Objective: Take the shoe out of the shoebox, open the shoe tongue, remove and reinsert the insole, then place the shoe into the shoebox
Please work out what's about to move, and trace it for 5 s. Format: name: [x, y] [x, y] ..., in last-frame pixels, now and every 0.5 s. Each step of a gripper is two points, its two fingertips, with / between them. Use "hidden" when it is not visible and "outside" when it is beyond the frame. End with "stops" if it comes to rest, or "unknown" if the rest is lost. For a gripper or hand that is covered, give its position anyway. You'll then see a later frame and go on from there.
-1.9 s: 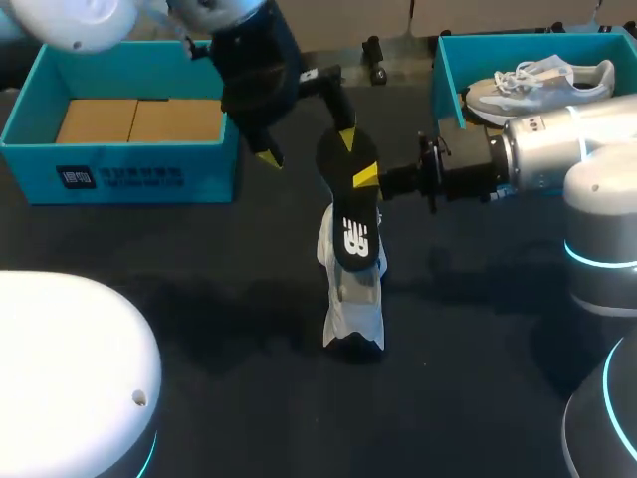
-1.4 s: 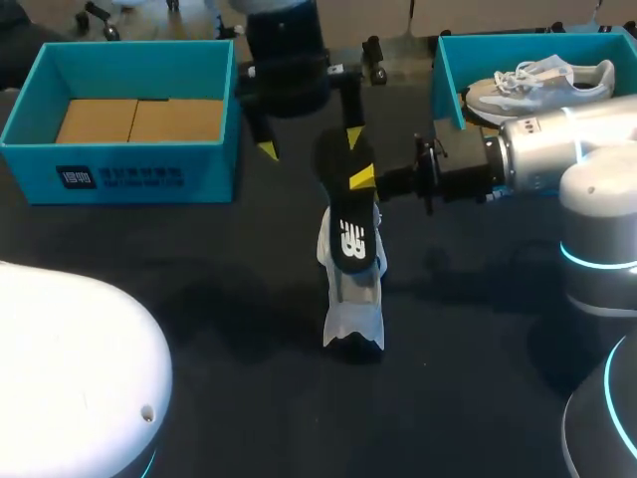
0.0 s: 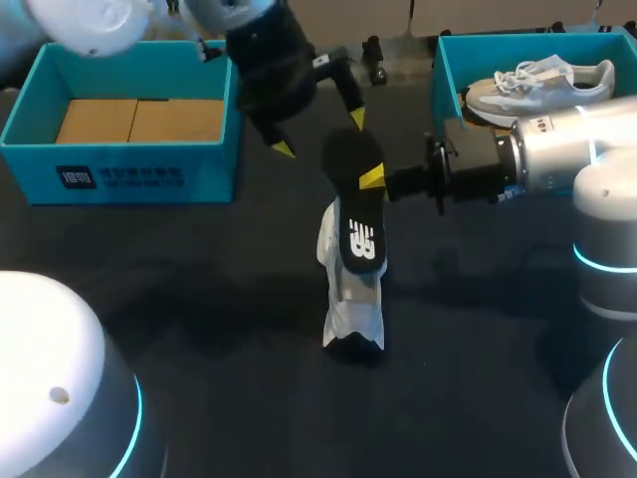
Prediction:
black insole with white logo: [357, 199] [366, 191] [374, 184] [375, 180] [366, 178] [357, 179] [351, 178] [349, 182] [347, 192] [345, 204] [344, 211]
robot's left gripper: [355, 125]/[296, 151] [353, 114]/[304, 151] [347, 117]/[311, 161] [339, 117]/[319, 165] [340, 129]/[333, 166] [348, 139]/[345, 159] [352, 147]/[351, 152] [352, 152]/[352, 155] [349, 159]/[348, 163] [347, 173]/[346, 176] [345, 181]/[345, 185]
robot's right gripper: [360, 186]/[361, 188] [370, 184]/[370, 185] [378, 174]/[378, 176] [379, 167]/[379, 169] [368, 165]/[369, 167] [358, 167]/[359, 169] [352, 167]/[353, 169] [352, 160]/[356, 176] [368, 162]/[380, 200] [397, 182]/[413, 217] [402, 181]/[420, 217]

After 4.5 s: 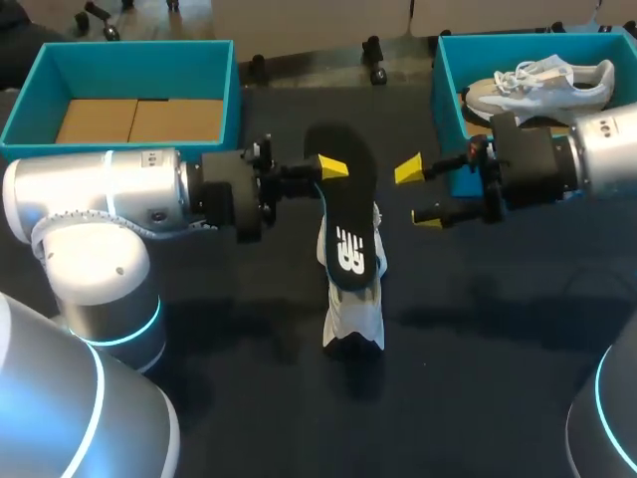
black insole with white logo: [345, 204] [344, 211] [343, 218] [342, 225] [329, 233] [312, 232] [309, 240] [316, 254] [325, 267] [332, 278] [334, 282]
robot's left gripper: [347, 173]/[346, 176] [345, 181]/[345, 185] [344, 181]/[344, 185] [345, 194]/[345, 198] [335, 201]/[334, 205] [317, 202]/[317, 206] [314, 210]/[314, 214] [324, 233]/[324, 237] [331, 244]/[331, 248] [339, 255]/[339, 259] [341, 261]/[341, 265]
robot's right gripper: [397, 182]/[413, 217] [402, 181]/[420, 217] [402, 181]/[420, 217] [401, 200]/[425, 215] [397, 207]/[418, 204] [399, 212]/[419, 198] [412, 251]/[425, 217] [418, 257]/[427, 222] [428, 281]/[426, 233] [426, 278]/[424, 230] [430, 289]/[424, 239]

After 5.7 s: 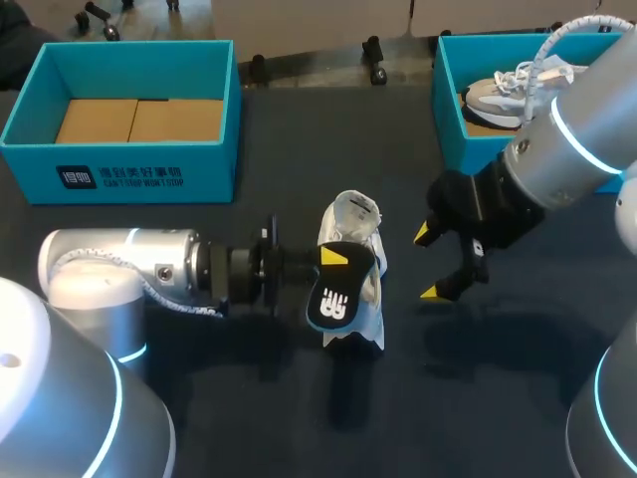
black insole with white logo: [340, 285] [326, 286] [330, 290] [334, 295] [346, 296] [339, 297] [335, 295] [333, 292] [341, 292] [352, 293] [357, 294]
robot's left gripper: [347, 263]/[347, 267] [336, 269]/[335, 273] [335, 269]/[335, 272] [340, 281]/[340, 284] [353, 288]/[352, 292] [351, 286]/[351, 290] [344, 283]/[345, 287] [344, 281]/[344, 285] [351, 282]/[351, 286] [363, 285]/[364, 289] [366, 283]/[366, 287]

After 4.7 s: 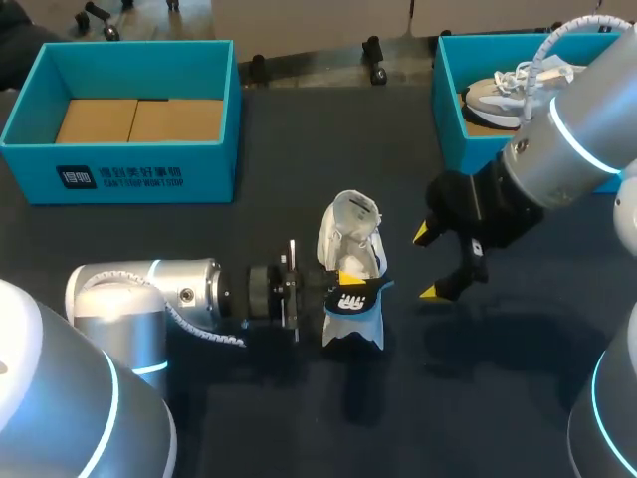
black insole with white logo: [356, 294] [357, 294] [358, 290] [358, 287] [357, 286] [357, 286] [359, 285] [359, 286] [355, 283] [355, 280] [355, 278]
robot's left gripper: [365, 285]/[366, 289] [365, 282]/[365, 286] [361, 282]/[362, 285] [363, 279]/[363, 282] [363, 270]/[365, 286] [357, 281]/[358, 285] [359, 280]/[359, 284] [362, 267]/[363, 287] [357, 284]/[357, 288] [360, 275]/[360, 280] [355, 276]/[355, 279]
robot's right gripper: [426, 297]/[420, 248] [426, 297]/[420, 248] [426, 297]/[420, 248] [426, 297]/[420, 248] [426, 297]/[420, 248] [428, 296]/[421, 247] [431, 277]/[420, 229] [424, 272]/[414, 224] stops

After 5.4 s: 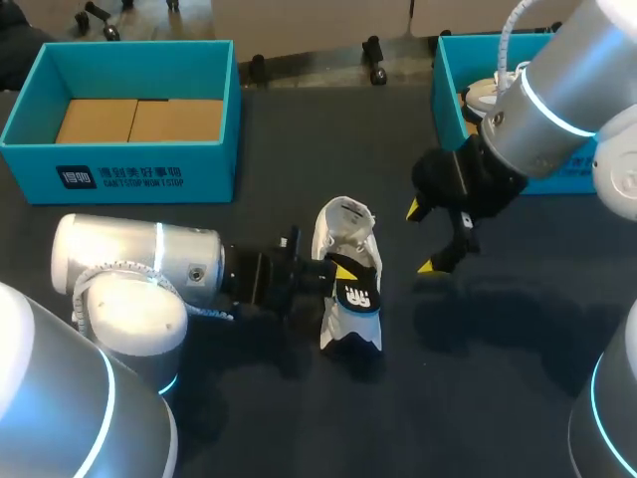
black insole with white logo: [354, 282] [355, 275] [355, 273] [355, 271] [355, 270] stops
robot's left gripper: [354, 279]/[353, 283] [353, 279]/[353, 282] [359, 277]/[357, 289] [355, 280]/[354, 283] [366, 273]/[362, 288] [359, 281]/[358, 285] [367, 274]/[365, 284] [361, 285]/[360, 289] [370, 272]/[367, 283] [358, 263]/[350, 289] [351, 281]/[350, 284]

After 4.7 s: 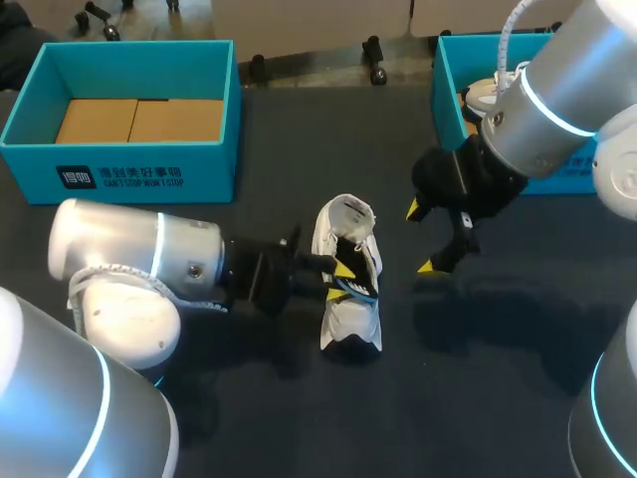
robot's left gripper: [352, 275]/[348, 289] [352, 278]/[351, 280] [361, 266]/[354, 283] [351, 288]/[349, 291] [361, 268]/[352, 289] [352, 252]/[333, 292] [339, 271]/[336, 275] [331, 275]/[330, 276] [336, 274]/[335, 274] stops
robot's right gripper: [424, 271]/[413, 223] [424, 271]/[413, 223] [424, 271]/[413, 223] [424, 271]/[413, 223] [424, 271]/[413, 223] [424, 271]/[413, 223] [424, 271]/[413, 223] [424, 271]/[413, 223] [424, 270]/[415, 222] [455, 257]/[449, 209] [507, 255]/[499, 205]

